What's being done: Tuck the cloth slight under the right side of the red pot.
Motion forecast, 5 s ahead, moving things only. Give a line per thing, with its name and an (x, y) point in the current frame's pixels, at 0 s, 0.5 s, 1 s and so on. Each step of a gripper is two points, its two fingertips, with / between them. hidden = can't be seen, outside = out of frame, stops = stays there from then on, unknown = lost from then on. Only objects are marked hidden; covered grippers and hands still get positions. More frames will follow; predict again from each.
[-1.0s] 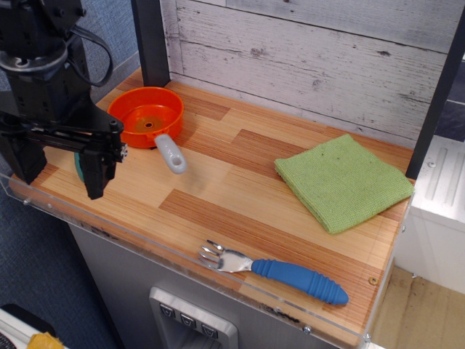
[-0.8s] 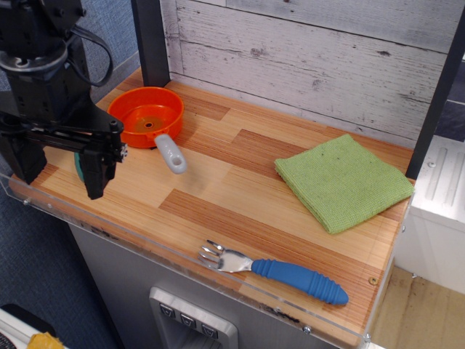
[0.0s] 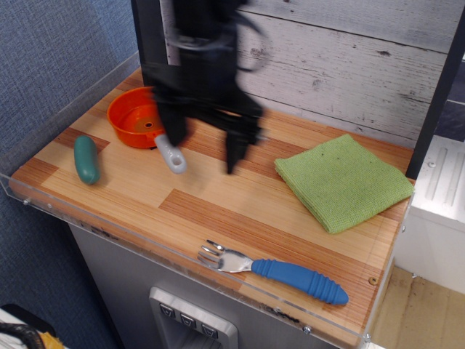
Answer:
green folded cloth: (343, 182) (343, 182) (343, 182) (340, 182) (331, 182) (293, 176) (256, 165) (235, 155) (221, 154) (215, 155) (215, 155)
black robot gripper: (176, 145)/(231, 172) (255, 146)/(299, 177) (310, 159)/(342, 192) (308, 168)/(343, 198) (299, 177)/(340, 202) (262, 175)/(306, 194) (227, 165)/(269, 180) (207, 155)/(246, 170) (194, 153)/(232, 167) (185, 128)/(228, 143) (184, 116)/(230, 132)

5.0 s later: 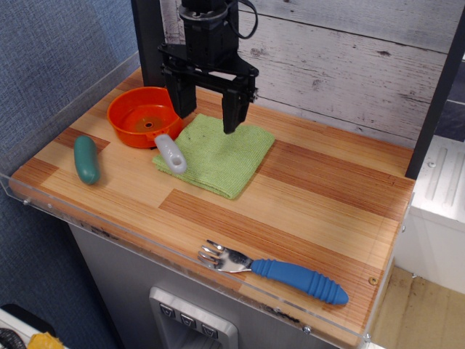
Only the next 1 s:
black robot gripper: (184, 116)/(230, 132) (203, 138)/(258, 158) (211, 169)/(271, 198)

